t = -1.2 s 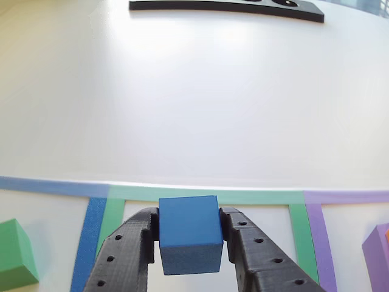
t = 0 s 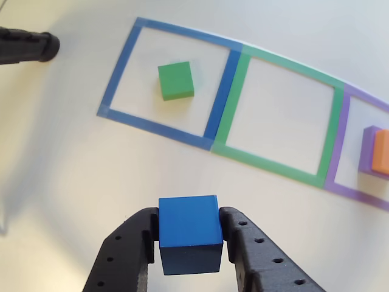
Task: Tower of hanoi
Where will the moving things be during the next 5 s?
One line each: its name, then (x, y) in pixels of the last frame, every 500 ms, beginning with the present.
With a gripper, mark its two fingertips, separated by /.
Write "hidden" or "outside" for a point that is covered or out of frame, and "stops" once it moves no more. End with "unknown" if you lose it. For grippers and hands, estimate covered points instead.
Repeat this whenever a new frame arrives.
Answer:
small blue cube: (190, 235) (190, 235) (190, 235) (190, 235) (190, 235) (189, 234) (182, 232) (130, 218) (67, 202) (12, 187) hidden
orange block: (386, 152) hidden hidden hidden hidden hidden hidden hidden hidden (219, 125) (135, 103)
black robot gripper: (156, 210)/(222, 210) (156, 210)/(222, 210) (156, 210)/(222, 210) (156, 210)/(222, 210) (156, 210)/(222, 210) (145, 211)/(222, 210) (89, 213)/(222, 210) (113, 213)/(222, 210) (156, 213)/(222, 210) (190, 213)/(222, 210) (155, 211)/(222, 210)

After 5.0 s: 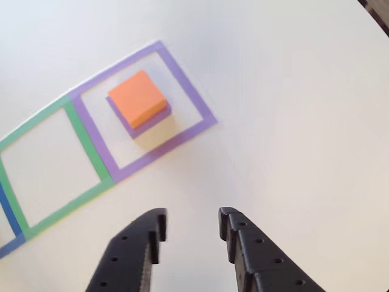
orange block: (137, 99) (99, 156) (90, 204) (95, 210) (108, 226) (129, 242) (145, 238) (147, 239) (166, 242) (171, 243) (171, 243)
black robot gripper: (164, 210)/(222, 210) (22, 226)/(222, 210) (4, 240)/(222, 210) (0, 246)/(222, 210) (0, 246)/(222, 210) (1, 243)/(222, 210) (11, 230)/(222, 210) (58, 217)/(222, 210) (95, 212)/(222, 210) (105, 211)/(222, 210) (105, 211)/(222, 210)

